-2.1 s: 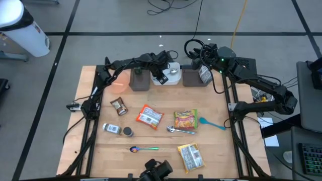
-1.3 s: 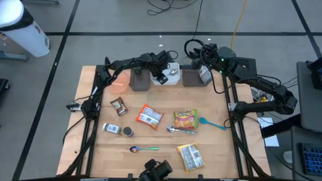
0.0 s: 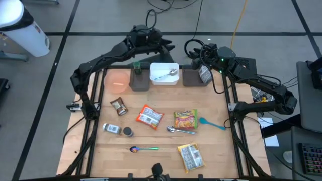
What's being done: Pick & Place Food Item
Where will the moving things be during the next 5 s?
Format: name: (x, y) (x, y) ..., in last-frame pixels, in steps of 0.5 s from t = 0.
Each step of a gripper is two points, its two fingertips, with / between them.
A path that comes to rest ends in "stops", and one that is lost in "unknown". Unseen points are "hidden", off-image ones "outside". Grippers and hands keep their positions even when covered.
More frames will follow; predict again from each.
robot's left gripper: (173, 41)/(177, 46) (178, 45)/(180, 50) (164, 46)/(166, 50) (152, 49)/(154, 53) (146, 61)/(148, 66) (130, 72)/(132, 76) (130, 79)/(131, 82) (132, 87)/(133, 91) (120, 92)/(123, 94) (110, 99)/(114, 99) (112, 102)/(117, 102)
robot's right gripper: (189, 52)/(193, 49) (189, 51)/(193, 49) (189, 52)/(193, 50) (187, 57)/(190, 56) (184, 62)/(187, 61) (182, 66)/(184, 64) (177, 75)/(179, 71) (166, 79)/(168, 75) (162, 78)/(165, 74) (162, 78)/(165, 73) (161, 87)/(162, 83)

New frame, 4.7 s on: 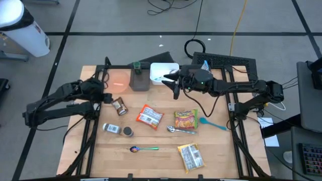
robot's left gripper: (109, 101)/(114, 101) (112, 102)/(117, 102) (110, 103)/(115, 105) (109, 104)/(114, 105) (108, 104)/(113, 105) (113, 104)/(118, 105) (117, 106)/(121, 107) (125, 109)/(129, 110) (118, 110)/(123, 111) (111, 107)/(116, 107) (111, 108)/(116, 108)
robot's right gripper: (162, 81)/(164, 77) (162, 89)/(162, 85) stops

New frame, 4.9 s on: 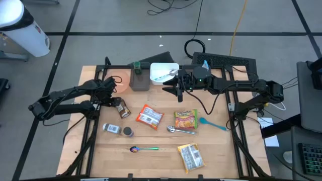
brown snack packet: (122, 109) (123, 109) (123, 109) (123, 109) (123, 109) (124, 109) (125, 110) (127, 113) (133, 107) (139, 100) (145, 94)
robot's left gripper: (110, 108)/(115, 108) (114, 105)/(119, 105) (115, 105)/(120, 104) (115, 105)/(120, 105) (115, 105)/(120, 105) (116, 105)/(119, 105) (118, 105)/(118, 105) (122, 107)/(122, 107) (132, 100)/(132, 100) (137, 92)/(137, 92) (142, 88)/(142, 88)

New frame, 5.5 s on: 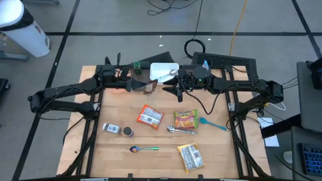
brown snack packet: (150, 87) (153, 89) (153, 89) (153, 89) (154, 90) (155, 92) (155, 93) (155, 94) (157, 92) stops
robot's left gripper: (147, 85)/(147, 85) (148, 85)/(148, 85) (148, 88)/(148, 88) (148, 88)/(148, 88) (148, 87)/(148, 87) (148, 87)/(148, 87) (148, 84)/(148, 85) (152, 83)/(152, 86) (156, 84)/(157, 89) stops

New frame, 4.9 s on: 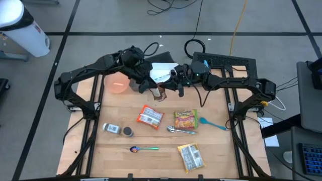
brown snack packet: (158, 92) (158, 92) (158, 92) (158, 91) (157, 89) (156, 86) (144, 73) (139, 73) (136, 75) stops
robot's left gripper: (157, 85)/(157, 88) (157, 85)/(157, 87) (157, 85)/(157, 87) (157, 86)/(157, 86) (157, 86)/(157, 86) (154, 81)/(154, 81) (141, 67)/(141, 67) (137, 70)/(137, 70) (136, 72)/(136, 72) (134, 70)/(134, 70) (136, 72)/(136, 72)
robot's right gripper: (160, 85)/(160, 85) (160, 85)/(160, 85) (160, 85)/(160, 85) (160, 85)/(160, 85) (160, 85)/(160, 85) (162, 80)/(161, 77) (164, 76)/(163, 73) (168, 73)/(167, 70) stops

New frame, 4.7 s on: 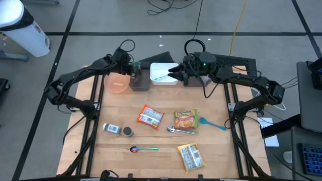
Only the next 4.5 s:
robot's left gripper: (134, 71)/(134, 71) (135, 71)/(135, 71) (134, 72)/(134, 72) (136, 76)/(136, 76) (135, 74)/(135, 74) (136, 73)/(137, 74) (136, 70)/(140, 72) (136, 63)/(140, 65) (135, 65)/(138, 68) (140, 86)/(142, 90)

